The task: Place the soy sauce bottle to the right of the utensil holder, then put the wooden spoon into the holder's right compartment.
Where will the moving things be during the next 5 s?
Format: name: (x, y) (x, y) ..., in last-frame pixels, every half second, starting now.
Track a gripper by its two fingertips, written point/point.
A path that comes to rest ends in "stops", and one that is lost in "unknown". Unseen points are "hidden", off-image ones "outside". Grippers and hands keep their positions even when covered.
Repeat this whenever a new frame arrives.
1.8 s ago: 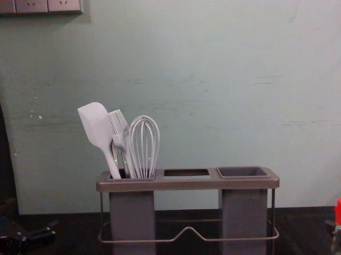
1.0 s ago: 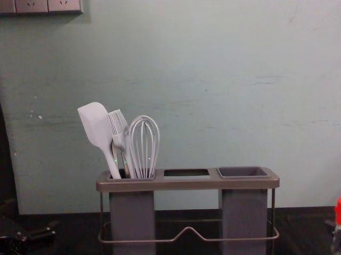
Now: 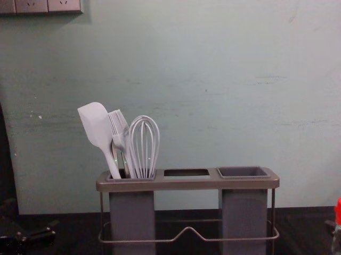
right gripper: (328, 225)/(340, 205) (328, 225)/(340, 205) outside outside outside outside (335, 228)/(340, 211) (317, 222)/(340, 205) (308, 219)/(340, 202) (308, 219)/(340, 202) (318, 217)/(340, 205)

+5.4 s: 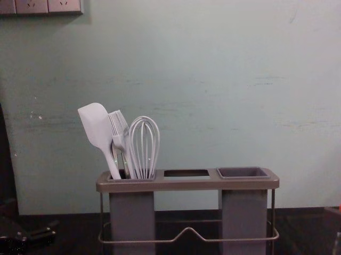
soy sauce bottle with red cap: (340, 239) (340, 237) (340, 235) (340, 233) (339, 227) (330, 220) (319, 214) (310, 215) (304, 216) (302, 218) (302, 219)
right gripper: (327, 215)/(340, 207) (330, 204)/(340, 197) (333, 193)/(340, 187) (336, 182)/(340, 177) (335, 177)/(340, 173) (319, 173)/(334, 169) (301, 169)/(326, 165) (293, 170)/(318, 166) (287, 170)/(312, 166) (283, 170)/(306, 163) (285, 156)/(314, 147)

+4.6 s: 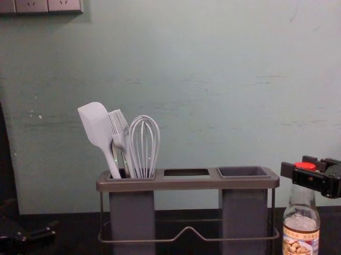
right gripper: (283, 169)/(305, 162) (286, 153)/(316, 143) (281, 158)/(316, 146) (272, 177)/(309, 162) (263, 196)/(302, 179) (272, 221)/(309, 207) (285, 247)/(320, 239) outside outside outside outside

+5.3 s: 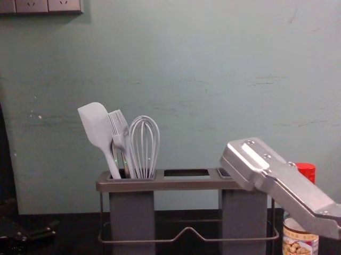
wooden spoon: hidden hidden hidden hidden hidden hidden hidden (296, 249) (303, 222) (310, 195) (318, 168)
right gripper: outside outside outside outside outside outside outside (255, 249)/(301, 219) (259, 214)/(303, 188) (263, 178)/(306, 156) (267, 143)/(308, 125)

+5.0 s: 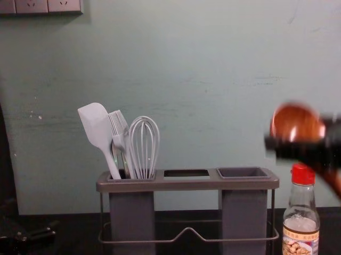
wooden spoon: (318, 168) (314, 71) (273, 73) (242, 76) (224, 92) (218, 113) (222, 134) (232, 151) (227, 172) stops
right gripper: (267, 143)/(308, 125) (265, 30)/(307, 14) (228, 31)/(265, 16) (205, 36)/(239, 24) (191, 54)/(225, 42) (187, 76)/(222, 65) (191, 98)/(226, 87) (202, 116)/(238, 104) (207, 117)/(253, 105) (233, 93)/(280, 83) (294, 86)/(340, 77)

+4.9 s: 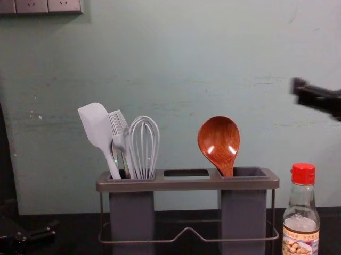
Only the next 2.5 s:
right gripper: (294, 86)/(340, 77) outside outside outside outside (321, 199)/(340, 183)

